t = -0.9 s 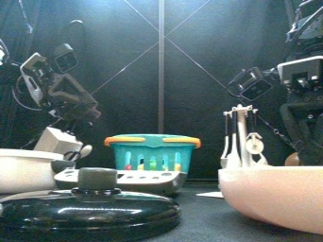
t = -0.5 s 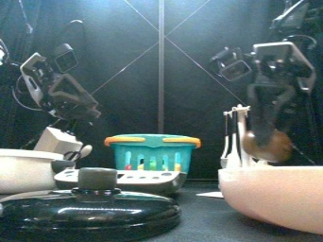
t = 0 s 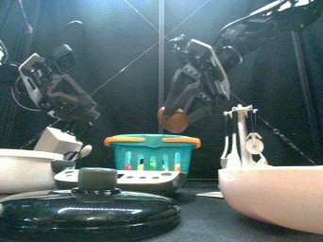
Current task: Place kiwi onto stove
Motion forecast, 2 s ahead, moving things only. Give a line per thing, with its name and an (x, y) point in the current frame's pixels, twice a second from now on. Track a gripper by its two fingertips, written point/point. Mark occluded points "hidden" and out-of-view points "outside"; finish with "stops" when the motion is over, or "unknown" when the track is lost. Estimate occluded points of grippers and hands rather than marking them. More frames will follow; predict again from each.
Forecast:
brown kiwi: (173, 120) (147, 136) (139, 153) (138, 158) (141, 159)
right gripper: (166, 116)/(184, 124) (134, 133)/(158, 146) (126, 150)/(151, 164) (124, 152)/(152, 169) (127, 154)/(154, 169)

